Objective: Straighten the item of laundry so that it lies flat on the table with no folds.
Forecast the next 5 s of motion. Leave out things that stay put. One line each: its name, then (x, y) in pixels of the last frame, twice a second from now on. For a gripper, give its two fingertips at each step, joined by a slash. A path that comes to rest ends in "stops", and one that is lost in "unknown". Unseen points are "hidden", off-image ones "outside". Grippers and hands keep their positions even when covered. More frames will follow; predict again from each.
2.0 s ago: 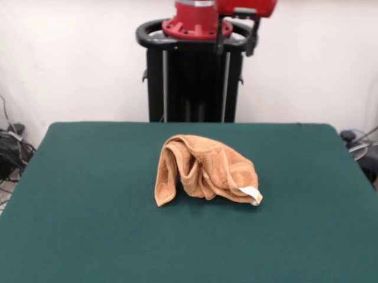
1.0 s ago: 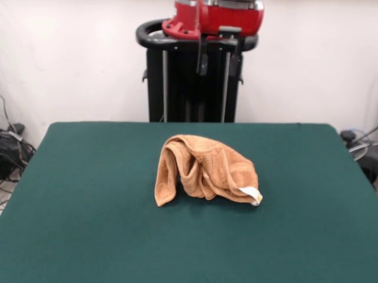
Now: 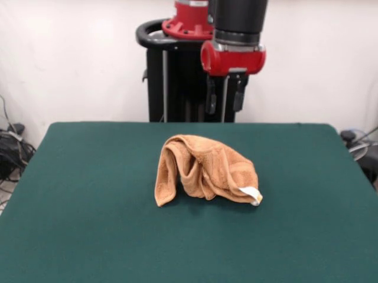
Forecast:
gripper: (236, 108)/(218, 110) (240, 118)/(224, 122) (241, 120)/(225, 124) (242, 120)/(226, 124) (240, 120)/(224, 123) (234, 119)/(218, 122) (232, 119)/(216, 122) (233, 120)/(217, 123) (238, 130)/(224, 133) (233, 137)/(219, 141) (227, 142)/(213, 146)

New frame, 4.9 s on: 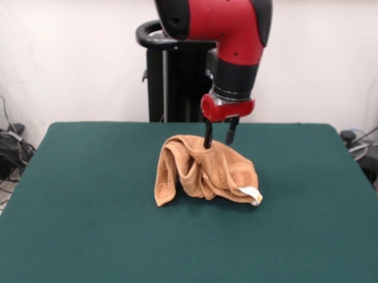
orange towel: (206, 169) (206, 169) (206, 170) (206, 170) (206, 170) (205, 169) (203, 169) (202, 171) (204, 173) (207, 174) (213, 173)
gripper: (228, 141)/(213, 145) (226, 146)/(212, 150) (225, 147)/(211, 150) (228, 141)/(216, 144) (224, 143)/(211, 144) (214, 147)/(200, 148) (204, 151)/(189, 153) (204, 155)/(189, 156) (210, 159)/(194, 162) (221, 164)/(204, 168) (234, 165)/(218, 170)

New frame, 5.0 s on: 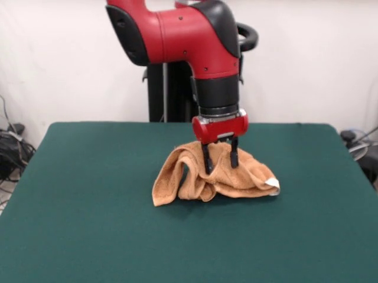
orange towel: (213, 173) (213, 173) (213, 171) (213, 169) (213, 167) (212, 165) (210, 163) (206, 158) (192, 144) (178, 140) (176, 135)
gripper: (234, 165)/(218, 170) (235, 165)/(218, 170) (236, 163)/(219, 168) (238, 163)/(222, 167) (238, 159)/(222, 164) (237, 158)/(222, 162) (229, 157)/(229, 157) (226, 148)/(226, 148) (209, 103)/(209, 103) (192, 75)/(192, 75) (184, 49)/(184, 49)

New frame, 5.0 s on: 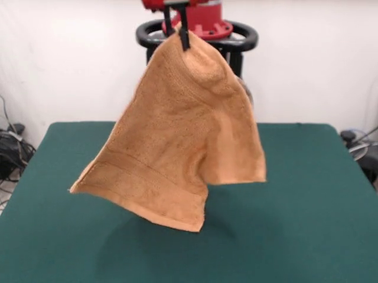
orange towel: (176, 135) (180, 126) (178, 133) (183, 130) (201, 132) (235, 143) (256, 162) (225, 182) (199, 215) (185, 240) (184, 245)
gripper: (184, 49)/(184, 49) (180, 28)/(180, 28) (172, 12)/(172, 12) outside outside outside outside (231, 32)/(231, 32) (212, 92)/(212, 92) (215, 130)/(215, 130) (221, 137)/(221, 137)

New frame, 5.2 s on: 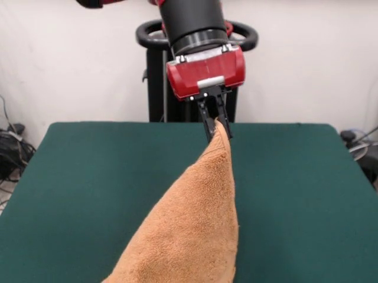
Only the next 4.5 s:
orange towel: (184, 246) (186, 243) (176, 235) (172, 231) (168, 224) (164, 214) (163, 201) (164, 193) (166, 191) (170, 193)
gripper: (226, 137)/(226, 137) (223, 137)/(223, 137) (189, 136)/(189, 136) (167, 138)/(167, 138) (162, 134)/(162, 134) (151, 115)/(151, 115) (155, 100)/(155, 100) (161, 91)/(161, 91) (180, 91)/(180, 91) (228, 106)/(228, 106)

